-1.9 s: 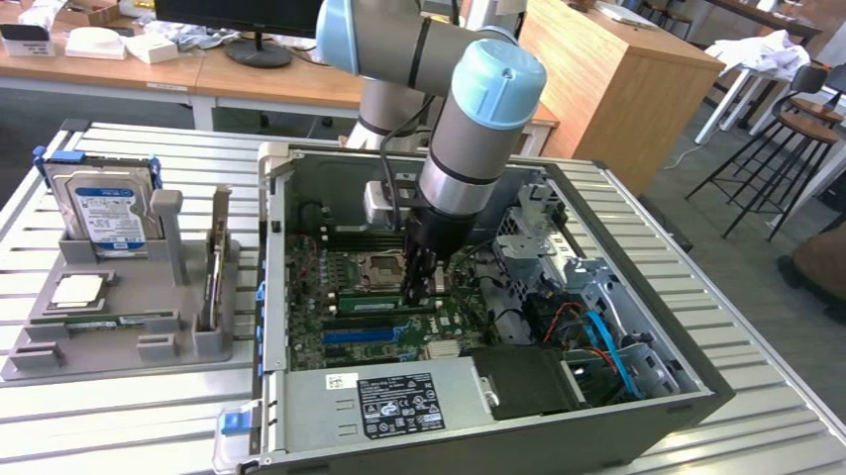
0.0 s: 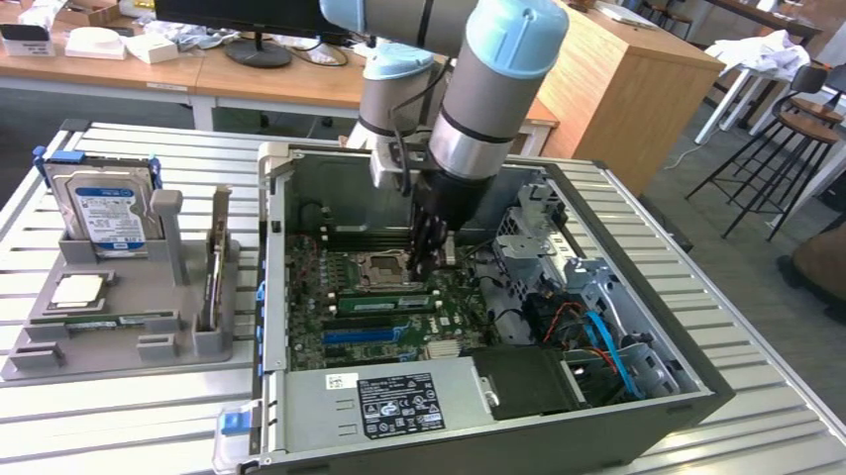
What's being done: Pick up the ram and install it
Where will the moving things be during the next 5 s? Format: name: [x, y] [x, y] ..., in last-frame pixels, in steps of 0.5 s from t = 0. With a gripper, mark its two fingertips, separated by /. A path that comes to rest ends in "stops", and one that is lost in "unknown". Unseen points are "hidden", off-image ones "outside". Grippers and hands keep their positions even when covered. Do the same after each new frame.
gripper: [414, 271]/[417, 280] [417, 261]/[420, 270] [420, 251]/[423, 261] [423, 242]/[426, 251] [426, 232]/[428, 242] [427, 226]/[430, 235] stops

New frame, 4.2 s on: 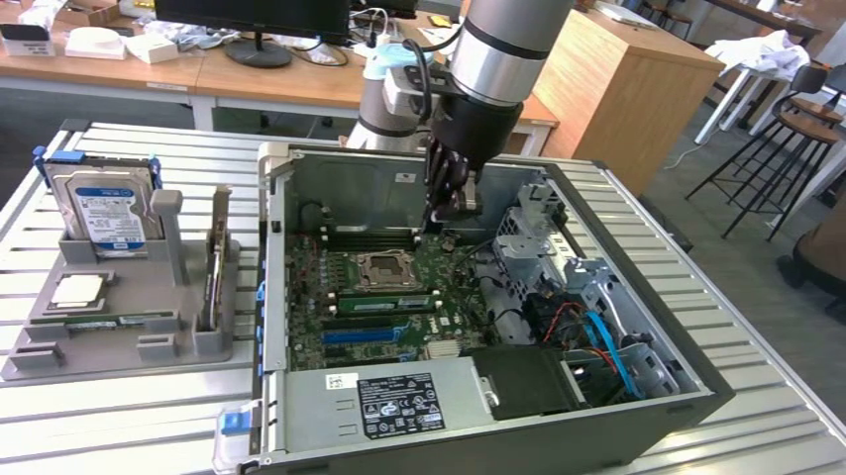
gripper: [428, 228]/[430, 233] [429, 230]/[429, 230] [429, 230]/[429, 230] [429, 230]/[429, 230] [431, 230]/[431, 231] [440, 231]/[441, 231] [450, 231]/[450, 231] [452, 231]/[452, 231] [452, 232]/[452, 232] [451, 235]/[451, 235] [449, 239]/[449, 239]

